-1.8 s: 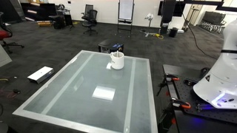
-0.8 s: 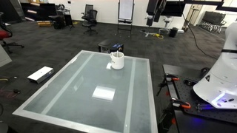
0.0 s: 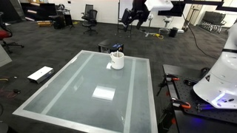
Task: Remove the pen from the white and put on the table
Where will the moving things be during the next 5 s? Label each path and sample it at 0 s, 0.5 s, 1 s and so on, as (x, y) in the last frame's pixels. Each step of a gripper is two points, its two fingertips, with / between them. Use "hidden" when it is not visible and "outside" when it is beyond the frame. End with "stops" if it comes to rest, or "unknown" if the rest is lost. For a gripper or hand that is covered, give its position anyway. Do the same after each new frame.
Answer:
gripper: (137, 29)/(125, 31) (134, 36)/(122, 38) (135, 43)/(122, 45) (134, 44)/(122, 45) (132, 46)/(119, 47) (127, 49)/(115, 49) (122, 51)/(116, 51) (122, 52)/(115, 51) (121, 53)/(114, 53) (121, 55)/(114, 55) (122, 55)/(115, 55)

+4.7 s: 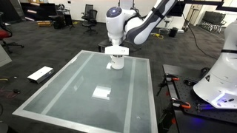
white pen with green cap: (118, 59) (118, 59) (117, 59) (116, 56) (114, 48) (111, 45) (109, 50) (109, 58) (106, 61) (101, 60) (97, 62)
gripper: (122, 56)/(114, 55) (122, 55)/(116, 55) (119, 56)/(118, 56) (117, 52)/(116, 52) (116, 42)/(115, 41) (113, 36)/(111, 36) (109, 44)/(106, 44) (107, 52)/(105, 53) (105, 51)/(103, 52) (96, 48)/(94, 48) (92, 55)/(90, 56)

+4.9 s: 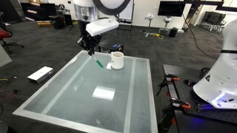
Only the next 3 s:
white pen with green cap: (97, 61) (95, 68) (94, 74) (93, 79) (92, 82) stops
gripper: (92, 54)/(91, 55) (91, 62)/(89, 63) (90, 68)/(88, 69) (90, 73)/(89, 74) (91, 70)/(84, 75) (87, 54)/(73, 60) (88, 48)/(73, 53)

